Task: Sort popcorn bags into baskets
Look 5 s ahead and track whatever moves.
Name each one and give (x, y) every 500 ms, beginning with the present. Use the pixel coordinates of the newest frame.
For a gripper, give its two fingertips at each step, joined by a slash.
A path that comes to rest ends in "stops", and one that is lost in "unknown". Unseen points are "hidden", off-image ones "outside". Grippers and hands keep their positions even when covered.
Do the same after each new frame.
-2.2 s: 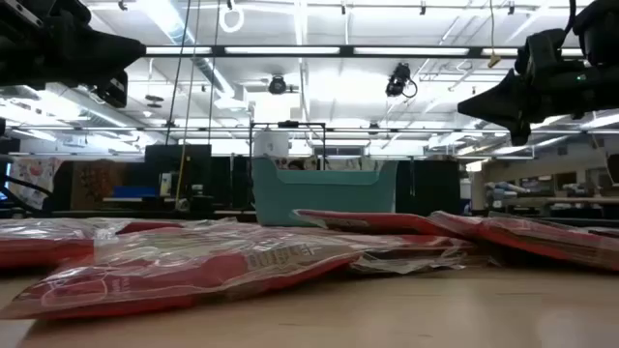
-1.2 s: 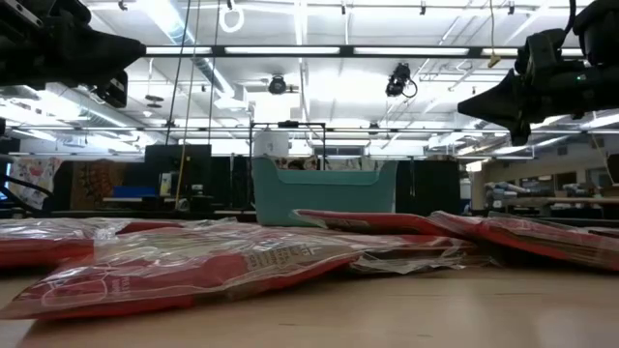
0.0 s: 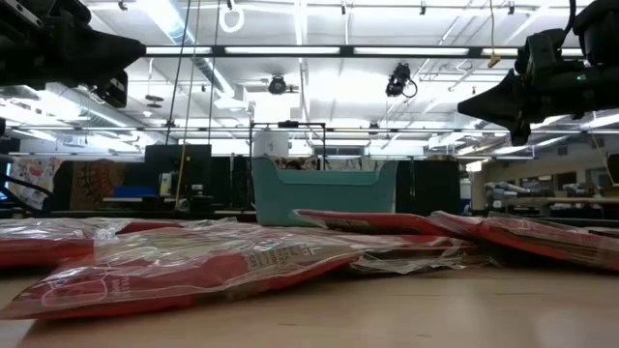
robot's left gripper: (145, 50)/(143, 48) (143, 27)/(141, 24) (165, 46)/(164, 43) (189, 44)/(188, 41) (223, 106)/(219, 96) (175, 158)/(167, 152) (40, 156)/(23, 143) outside (221, 146)/(212, 146) (300, 192)/(290, 205) (347, 212)/(327, 235)
robot's right gripper: (458, 108)/(458, 110) (457, 91)/(457, 93) (457, 69)/(457, 70) (426, 72)/(426, 72) (396, 104)/(396, 106) (399, 111)/(399, 113) (400, 101)/(400, 103) (393, 92)/(393, 94) (385, 90)/(385, 91) (397, 94)/(398, 97) (412, 101)/(412, 104)

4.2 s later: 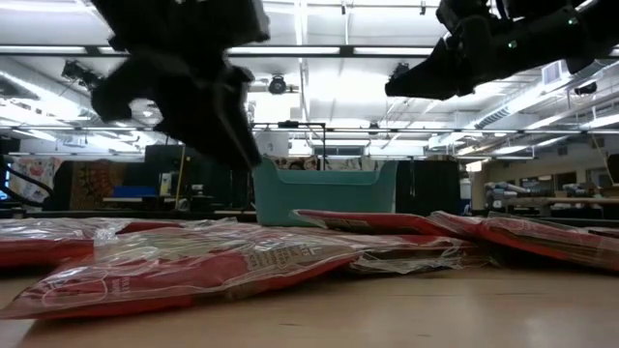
red popcorn bag: (379, 222) (381, 223) (382, 224) (381, 210) (354, 148) hidden hidden hidden hidden hidden hidden
red popcorn bag: (537, 241) (538, 241) (539, 241) (547, 242) (550, 247) stops
robot's left gripper: (261, 164)/(252, 172) (327, 199)/(314, 217) (362, 211)/(344, 235) (354, 221)/(352, 224) (322, 105)/(321, 106) (314, 116)/(315, 116) (318, 148)/(319, 149) (309, 172)/(310, 176) (348, 143)/(350, 150) (344, 154)/(337, 159) (373, 172)/(362, 182)
robot's right gripper: (387, 87)/(386, 90) (404, 95)/(404, 98) (415, 99)/(414, 104) (416, 98)/(416, 102) (414, 101)/(415, 104) (406, 98)/(408, 101) (403, 100)/(405, 103) (404, 102)/(405, 105) (404, 103)/(406, 106) (411, 114)/(411, 116) (427, 114)/(428, 116)

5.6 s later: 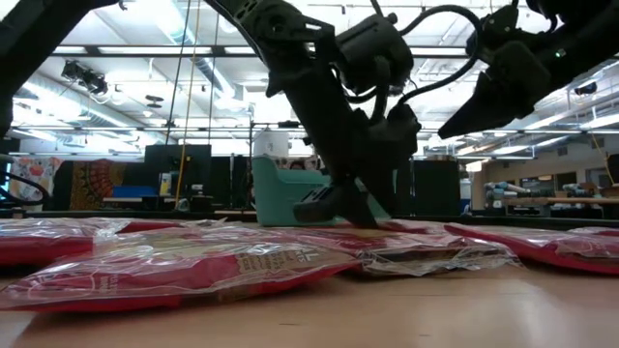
red popcorn bag: (402, 229) (409, 229) (412, 229) (412, 229) (418, 229) (400, 207) (357, 138) (332, 123) hidden hidden hidden
robot's left gripper: (391, 217)/(375, 238) (383, 228)/(378, 235) (401, 219)/(386, 237) (401, 220)/(387, 239) (397, 228)/(384, 243) (375, 226)/(375, 227) (339, 105)/(339, 105) (320, 114)/(320, 114) (314, 175)/(315, 176) (328, 141)/(330, 144) (301, 129)/(293, 125)
robot's right gripper: (439, 132)/(440, 134) (438, 129)/(438, 132) (437, 127)/(437, 131) (434, 124)/(435, 127) (435, 124)/(435, 127) (435, 124)/(435, 128) (433, 120)/(433, 124) stops

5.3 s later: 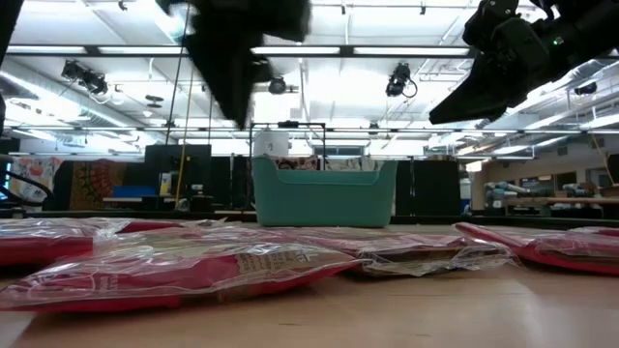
red popcorn bag: (39, 231) (39, 231) (39, 231) (39, 231) (39, 231) (39, 231) (29, 225) (28, 189) (96, 130) (219, 113) (297, 101)
robot's left gripper: (240, 129)/(229, 121) (103, 191)/(79, 193) outside outside outside outside outside outside (78, 94)/(77, 94) (211, 102)/(211, 102) (293, 91)/(293, 91)
robot's right gripper: (430, 115)/(430, 119) (409, 90)/(410, 93) (391, 61)/(393, 63) (384, 58)/(386, 60) (381, 65)/(383, 68) (381, 69)/(382, 72) (381, 66)/(381, 69) (381, 62)/(381, 66) (381, 70)/(381, 74) (390, 90)/(389, 95) (406, 107)/(406, 114)

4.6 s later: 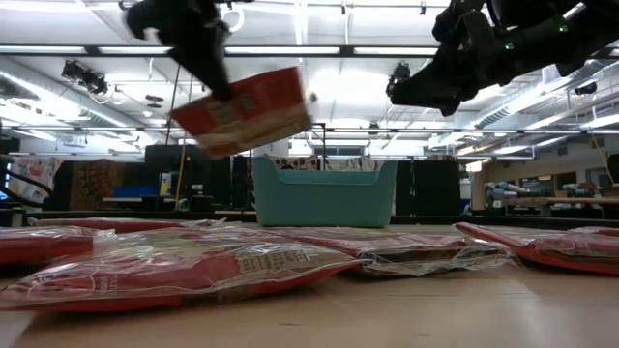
red popcorn bag: (245, 112) (309, 98) (312, 149) hidden hidden hidden hidden hidden hidden hidden hidden
robot's left gripper: (233, 100)/(233, 100) (300, 94)/(300, 94) (313, 146)/(313, 146) (312, 144)/(314, 152) (304, 123)/(302, 125) (204, 159)/(199, 158) (165, 156)/(156, 162) (110, 196)/(91, 209) (110, 219)/(92, 234) (118, 217)/(100, 233) (121, 227)/(108, 240)
robot's right gripper: (393, 95)/(392, 101) (408, 105)/(407, 112) (412, 101)/(411, 108) (413, 105)/(412, 110) (399, 91)/(399, 94) (383, 70)/(384, 73) (379, 59)/(379, 62) (380, 56)/(379, 60) (381, 60)/(380, 65) stops

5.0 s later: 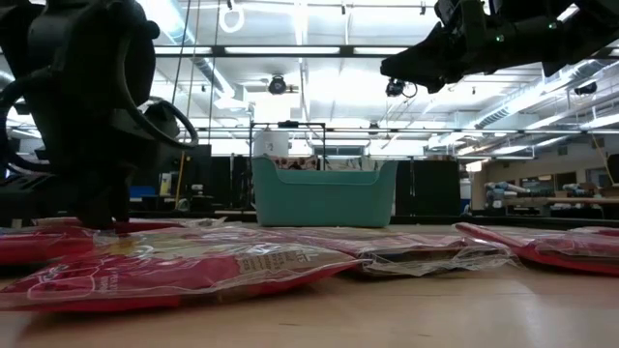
red popcorn bag: (128, 228) (132, 214) (244, 146) (306, 127) (318, 130) hidden hidden hidden hidden hidden hidden
red popcorn bag: (29, 246) (29, 246) (29, 246) (29, 246) (29, 246) (29, 246) (29, 246) (29, 246) (29, 246) (25, 245) (15, 243)
robot's left gripper: (121, 227)/(108, 240) (121, 211)/(119, 213) (236, 131)/(236, 132) (304, 121)/(304, 121) (317, 126)/(317, 127) (308, 149)/(310, 156) (329, 118)/(330, 113) (192, 118)/(180, 85) outside outside outside
robot's right gripper: (383, 64)/(381, 69) (383, 64)/(381, 69) (383, 65)/(381, 70) (383, 66)/(382, 71) (386, 70)/(385, 76) (390, 76)/(388, 81) (387, 69)/(386, 73) (380, 59)/(381, 62) (378, 44)/(379, 47) stops

